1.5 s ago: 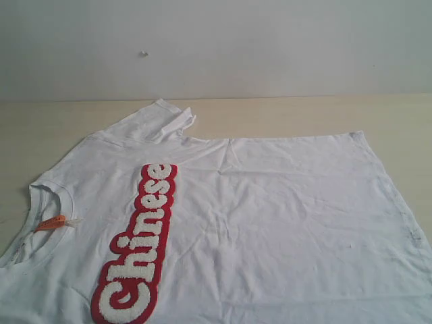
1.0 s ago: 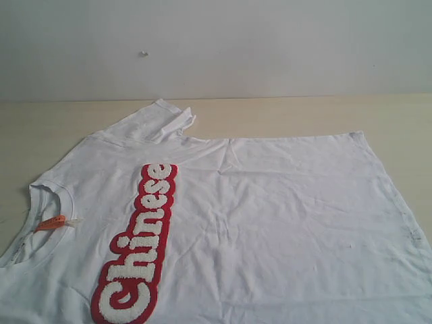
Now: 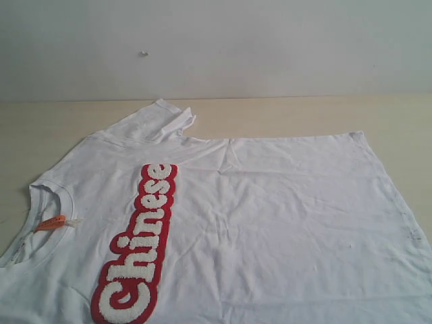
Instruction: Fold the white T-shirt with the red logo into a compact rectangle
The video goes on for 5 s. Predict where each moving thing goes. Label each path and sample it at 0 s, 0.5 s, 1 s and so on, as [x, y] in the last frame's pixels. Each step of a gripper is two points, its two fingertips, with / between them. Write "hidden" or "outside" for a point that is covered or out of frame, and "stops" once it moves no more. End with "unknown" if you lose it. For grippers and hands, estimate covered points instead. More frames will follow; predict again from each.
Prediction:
robot's left gripper: outside outside outside outside outside [36, 89]/[37, 90] [26, 192]/[26, 192] [56, 200]/[49, 244] [64, 184]/[51, 259] [67, 185]/[37, 248] [75, 188]/[51, 241]
robot's right gripper: outside outside outside outside outside [414, 59]/[414, 59] [358, 186]/[358, 185] [359, 219]/[362, 183] [388, 249]/[382, 175] [405, 247]/[392, 176] [399, 249]/[385, 182]

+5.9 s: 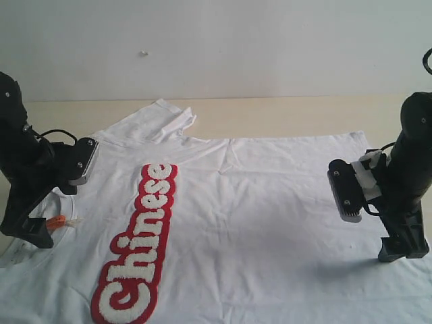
white T-shirt with red logo: [217, 231] [218, 230] [218, 230] [218, 229] [215, 229] [191, 210] [183, 172] [185, 165] [185, 187] [183, 214] [182, 234]
robot's left gripper: [74, 195]/[50, 246] [74, 196]/[50, 247] [76, 205]/[52, 255] [75, 207]/[55, 252] [44, 207]/[43, 210] [0, 144]/outside outside outside outside outside outside
robot's right gripper: [383, 261]/[363, 201] [403, 268]/[384, 211] [394, 248]/[392, 243] [389, 238]/[389, 236] [388, 216]/[388, 214] [403, 154]/[402, 152] outside outside outside outside outside

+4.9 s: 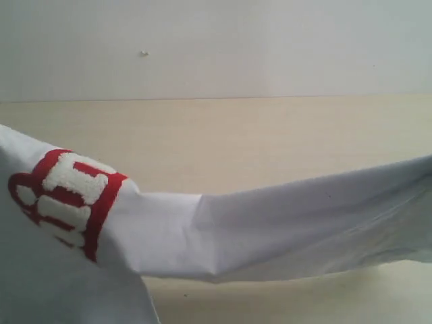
white T-shirt with red logo: [182, 235] [181, 231] [180, 226] [179, 223] [179, 223] [179, 223] [179, 223] [179, 223] [179, 223] [179, 223] [187, 219]
robot's left gripper: outside [22, 150]/[23, 154] [39, 135]/[58, 157] outside/[26, 150] [36, 130]/[38, 129] [76, 203]/[77, 203] [51, 178]/[52, 178] [49, 178]/[50, 178] [16, 161]/[37, 158] outside/[56, 252] outside/[62, 276]
robot's right gripper: outside [378, 164]/[378, 162] [347, 154]/[356, 140] [350, 177]/[362, 161] [342, 192]/[342, 191] [340, 199]/[341, 198] [339, 207]/[339, 207] [338, 240]/[339, 240] [338, 238]/[338, 238] [331, 235]/[331, 235] [329, 239]/[329, 239]

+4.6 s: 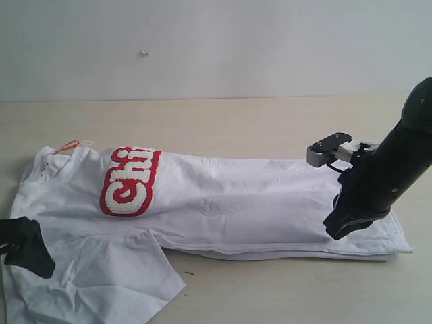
white T-shirt with red logo: [179, 223] [189, 218] [200, 214] [211, 209] [211, 207] [211, 207] [209, 204] stops
robot's left gripper: outside/[54, 274] [10, 299]/[70, 273] [66, 307]/[69, 305] [113, 204]/[114, 202] [110, 180]/[122, 143] [116, 173]/[123, 150] [124, 160]/[129, 138] [123, 151]/[128, 130] [97, 151]/[100, 143] [40, 176]/[49, 165] outside/[12, 177]
robot's right gripper: [330, 236]/[330, 236] [329, 239]/[329, 239] [328, 239]/[328, 239] [329, 242]/[329, 242] [327, 244]/[327, 244] [327, 246]/[328, 246] [327, 246]/[328, 246] [328, 247]/[328, 247] [334, 194]/[334, 194] [357, 192]/[357, 192] [357, 196]/[357, 196]

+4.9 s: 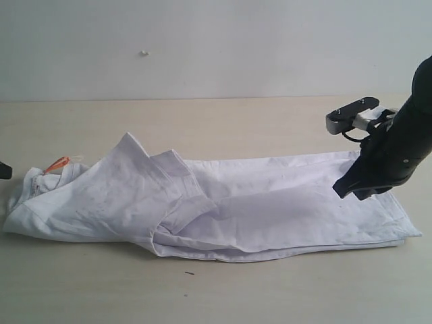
white T-shirt with red logo: [209, 202] [209, 202] [215, 203] [223, 200] [231, 196] [240, 192] [254, 195] [269, 198] stops
robot's left gripper: outside/[13, 175] outside/[22, 184] [66, 219]/[82, 195] [56, 207]/[60, 204] [111, 148]/[115, 146] [217, 144]/[223, 141] [260, 166]/[294, 158] [258, 166]/[290, 162] [198, 156]/[225, 152] [178, 171]/[205, 171] [178, 171]/[205, 172]
robot's right gripper: [357, 196]/[357, 196] [356, 197]/[357, 197] [356, 197]/[357, 197] [356, 198]/[356, 198] [354, 198]/[354, 198] [353, 199]/[353, 199] [349, 199]/[349, 199] [344, 199]/[344, 199] [322, 188]/[323, 188] [290, 191]/[324, 199] [282, 199]/[309, 207]

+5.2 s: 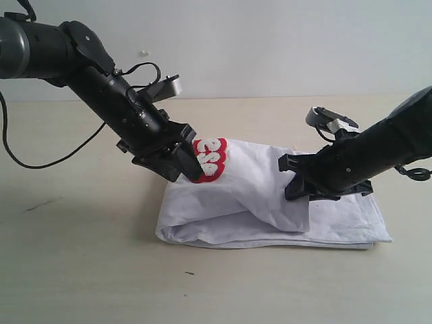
white T-shirt with red logo: [269, 197] [267, 196] [269, 194] [267, 196] [265, 195] [278, 193] [298, 193] [302, 193] [305, 193] [314, 202] [326, 218]
robot's left gripper: [180, 179]/[202, 179] [215, 218]/[222, 219] [230, 241]/[243, 243] [223, 236]/[236, 238] [223, 235]/[236, 237] [223, 235]/[236, 237] [222, 234]/[236, 235] [238, 214]/[250, 215] [239, 222]/[240, 222] [235, 214]/[235, 214] [234, 213]/[235, 213]
robot's right gripper: [285, 197]/[295, 200] [281, 189]/[282, 189] [271, 159]/[273, 159] [282, 191]/[310, 197] [268, 212]/[271, 212] [287, 169]/[289, 169] [316, 159]/[318, 159] [315, 162]/[317, 162] [313, 160]/[315, 161] [345, 154]/[347, 154] [365, 209]/[368, 209]

